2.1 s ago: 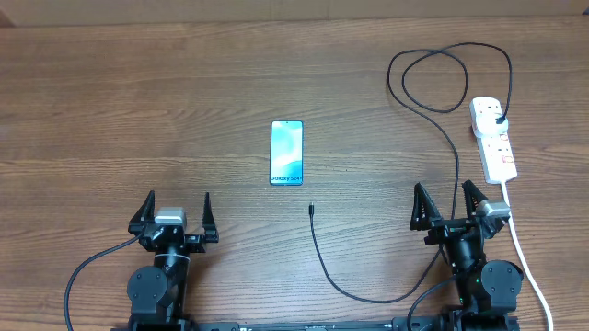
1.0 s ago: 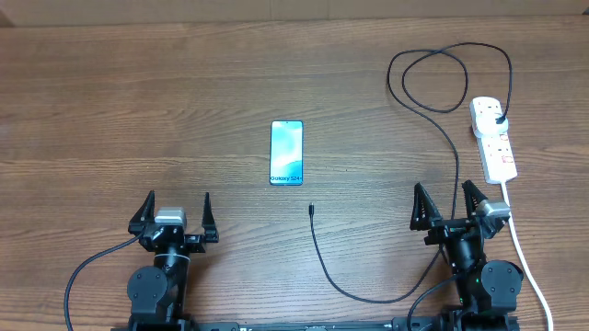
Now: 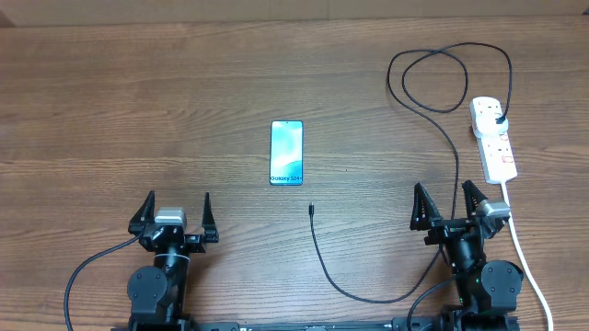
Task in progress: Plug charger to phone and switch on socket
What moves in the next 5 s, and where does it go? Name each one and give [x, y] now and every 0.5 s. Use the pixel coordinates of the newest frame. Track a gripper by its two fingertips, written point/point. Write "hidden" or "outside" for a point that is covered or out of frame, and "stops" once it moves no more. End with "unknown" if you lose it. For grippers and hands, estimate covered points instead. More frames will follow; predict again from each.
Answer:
robot's left gripper: [156, 194]/[206, 195] [156, 194]/[206, 195] [155, 194]/[206, 195] [151, 195]/[202, 194] [151, 195]/[202, 194] [131, 188]/[188, 185] [142, 157]/[198, 155] [182, 125]/[232, 122] [236, 143]/[236, 143] [252, 157]/[252, 157] [254, 154]/[255, 154]

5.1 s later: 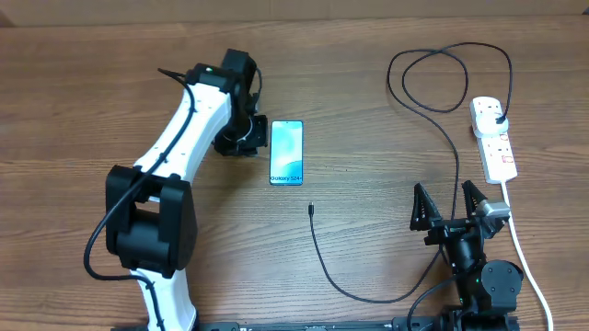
robot's left gripper: [254, 155]/[256, 155] [252, 150]/[254, 150] [244, 169]/[258, 167] [231, 169]/[270, 164] [224, 153]/[266, 149] [253, 132]/[294, 129] [253, 154]/[292, 152] [253, 151]/[292, 149] [255, 150]/[294, 149] [257, 152]/[296, 150] [272, 147]/[313, 144]

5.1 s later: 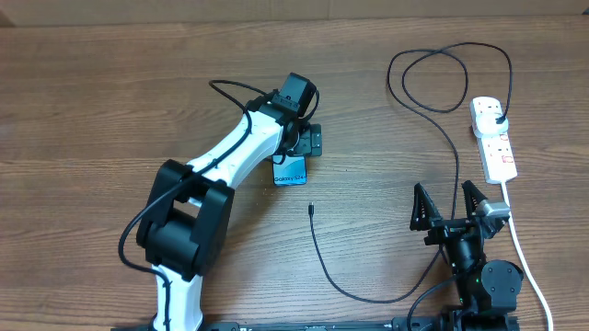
blue-screen Galaxy smartphone: [289, 153] [286, 153] [284, 154] [283, 156] [283, 159] [283, 175] [283, 180] [283, 180] [283, 180] [286, 179] [292, 176]
robot's left gripper: [271, 150]/[311, 147] [269, 155]/[306, 154] [264, 172]/[302, 171] [263, 176]/[303, 174] [269, 162]/[300, 160] [269, 181]/[299, 179] [265, 185]/[305, 182] [265, 185]/[304, 182] [266, 183]/[299, 181] [268, 182]/[298, 181] [274, 181]/[304, 181]

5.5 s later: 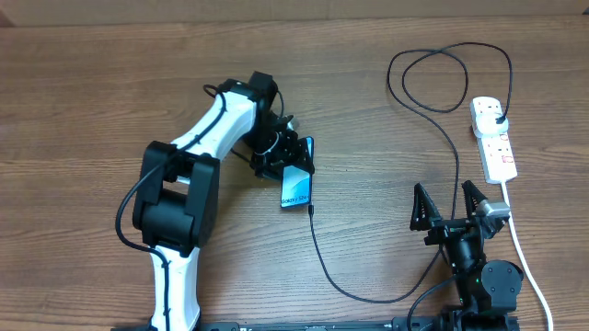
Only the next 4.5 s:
blue-screen Galaxy smartphone: [297, 173] [308, 171] [316, 168] [317, 171] [318, 168] stops
robot's left gripper: [287, 178]/[313, 171] [296, 178]/[319, 171] [308, 176]/[329, 166] [309, 178]/[329, 167] [312, 175]/[329, 164] stops
robot's right gripper: [421, 186]/[465, 183] [421, 186]/[465, 183] [421, 186]/[465, 183] [418, 186]/[461, 183] [423, 188]/[463, 181] [416, 151]/[452, 156] [359, 167]/[383, 173] [319, 181]/[346, 185] [306, 182]/[329, 186] [316, 182]/[318, 183]

